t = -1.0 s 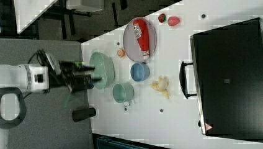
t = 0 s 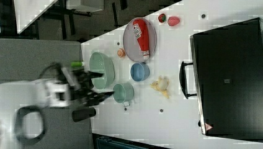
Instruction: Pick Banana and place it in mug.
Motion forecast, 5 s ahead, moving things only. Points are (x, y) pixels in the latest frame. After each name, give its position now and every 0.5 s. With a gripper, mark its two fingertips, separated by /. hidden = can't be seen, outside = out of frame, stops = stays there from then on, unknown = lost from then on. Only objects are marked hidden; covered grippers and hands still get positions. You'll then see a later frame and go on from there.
peeled toy banana: (162, 86) (162, 86) (162, 86) (161, 86) (161, 85) (152, 86) (128, 88) (113, 90) (111, 93) stops
robot gripper: (104, 74)/(115, 93) (123, 75)/(133, 91) (142, 76)/(152, 90) (152, 79)/(160, 90) (155, 83)/(161, 91) (147, 86)/(153, 92) (122, 88)/(130, 95) (107, 89)/(116, 97) (106, 92)/(113, 99) (105, 94)/(110, 101) (107, 92)/(112, 101)

